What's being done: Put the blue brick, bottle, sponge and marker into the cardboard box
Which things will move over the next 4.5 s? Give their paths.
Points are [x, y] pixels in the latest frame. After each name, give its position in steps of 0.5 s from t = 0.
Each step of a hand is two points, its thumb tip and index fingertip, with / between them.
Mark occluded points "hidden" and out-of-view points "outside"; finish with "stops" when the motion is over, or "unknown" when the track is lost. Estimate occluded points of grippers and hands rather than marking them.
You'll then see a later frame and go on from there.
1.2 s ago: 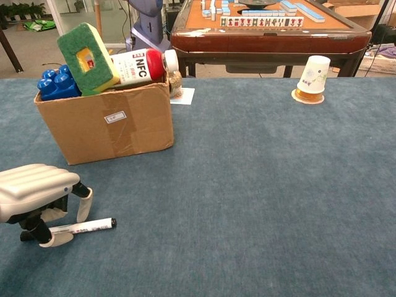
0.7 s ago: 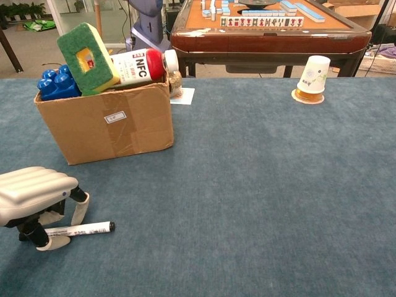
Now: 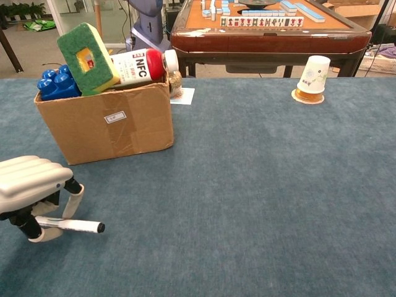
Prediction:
white marker with black cap: [58, 223] [58, 169] [59, 116] [60, 83] [79, 78] [79, 76] [75, 77] hidden hidden hidden
white robot hand: [61, 232]/[66, 218] [59, 177]/[64, 164] [61, 125]/[64, 111] [64, 93]/[66, 78] [82, 87]/[83, 73] [82, 85]/[83, 71] [82, 90]/[77, 72] [79, 95]/[74, 74] [52, 102]/[51, 77] [2, 116]/[10, 83]

